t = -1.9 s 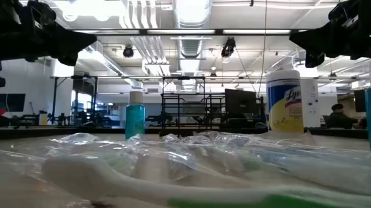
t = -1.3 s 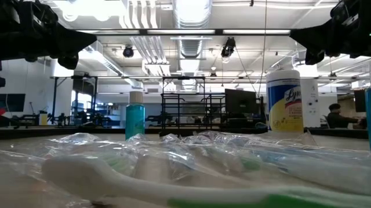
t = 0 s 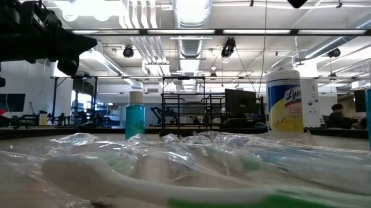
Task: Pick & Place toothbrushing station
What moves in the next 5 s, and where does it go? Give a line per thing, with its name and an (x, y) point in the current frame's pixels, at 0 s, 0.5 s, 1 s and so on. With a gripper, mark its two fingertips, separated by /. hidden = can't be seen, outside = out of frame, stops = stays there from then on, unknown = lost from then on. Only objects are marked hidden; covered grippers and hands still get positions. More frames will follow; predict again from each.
robot's left gripper: (95, 47)/(95, 46) (95, 47)/(95, 46) (95, 48)/(95, 47) (95, 52)/(95, 51) (95, 52)/(95, 51) (95, 52)/(95, 51) (95, 53)/(95, 52) stops
robot's right gripper: outside outside outside/(327, 18) outside/(352, 36) outside/(370, 55) outside outside outside outside/(361, 39) outside outside

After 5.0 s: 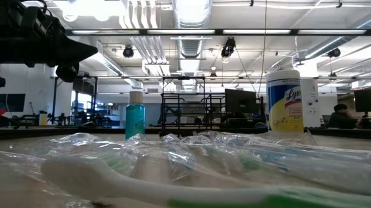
small blue mouthwash bottle: hidden hidden (265, 28) (245, 34) (226, 39) (200, 58) (192, 79) (189, 90) (191, 109) (191, 114) (189, 116)
robot's right gripper: outside outside/(280, 3) (291, 28)/(286, 34) (274, 30)/(272, 35) (234, 29)/(234, 32) (203, 46)/(204, 48) (194, 70)/(195, 71) (192, 78)/(194, 79) (192, 98)/(193, 98) (193, 104)/(195, 104) (192, 102)/(194, 102)

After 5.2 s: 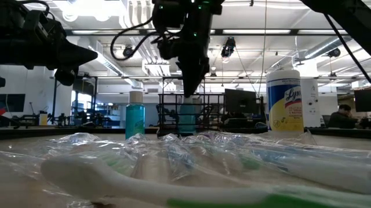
robot's left gripper: (95, 60)/(95, 60) (95, 60)/(95, 60) (95, 60)/(95, 60) (95, 61)/(95, 60) (95, 56)/(95, 56) (98, 59)/(98, 59) (103, 22)/(103, 22) (126, 40)/(126, 40) (152, 38)/(154, 37) (140, 64)/(149, 60) (125, 88)/(135, 85)
robot's right gripper: (186, 94)/(188, 95) (189, 78)/(191, 80) (200, 17)/(200, 19) outside outside (295, 7)/(295, 7) (288, 25)/(288, 25) stops

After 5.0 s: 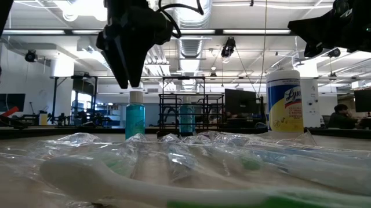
small blue mouthwash bottle: (135, 117) (135, 117) (135, 117) (135, 117) (137, 114) (137, 75) (120, 41) (107, 44) (101, 54) (95, 65) (112, 38)
robot's left gripper: (125, 88)/(135, 86) (131, 99)/(142, 95) (134, 102)/(145, 98) (136, 102)/(143, 99) (137, 101)/(140, 100) (139, 56)/(137, 53) (114, 16)/(111, 10) (96, 28)/(92, 20) (83, 57)/(80, 50) (84, 56)/(81, 49) (106, 15)/(103, 9)

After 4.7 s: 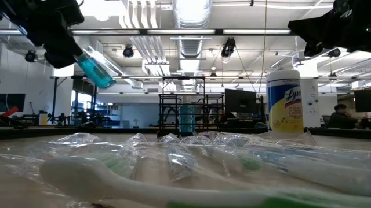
small blue mouthwash bottle: (93, 68) (122, 23) (161, 30) (186, 50) (197, 67) (198, 76) (197, 82) (198, 92) (198, 105) (196, 115) (197, 115)
robot's left gripper: (85, 53)/(82, 46) (116, 9)/(114, 5) (159, 14)/(157, 12) (182, 43)/(179, 41) (196, 57)/(194, 56) (193, 64)/(191, 63) (195, 71)/(192, 70) (196, 83)/(193, 82) (195, 95)/(192, 94) (196, 104)/(192, 104) (199, 94)/(194, 93)

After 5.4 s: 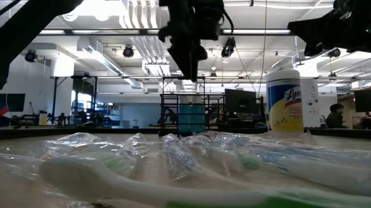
robot's left gripper: (191, 80)/(186, 78) (175, 13)/(173, 9) (131, 18)/(131, 18) (118, 30)/(118, 30) (104, 38)/(104, 38) (100, 50)/(100, 49) (101, 45)/(101, 45) (101, 44)/(101, 44) (101, 45)/(100, 44) (100, 49)/(99, 49) (99, 49)/(99, 49)
robot's right gripper: (288, 25)/(288, 25) (287, 28)/(287, 28) (288, 27)/(288, 27) (287, 28)/(287, 28) (287, 30)/(287, 30) (280, 63)/(280, 63) (277, 66)/(277, 66) (257, 88)/(257, 88) (222, 103)/(222, 103) (220, 122)/(226, 124) (225, 153)/(233, 151)

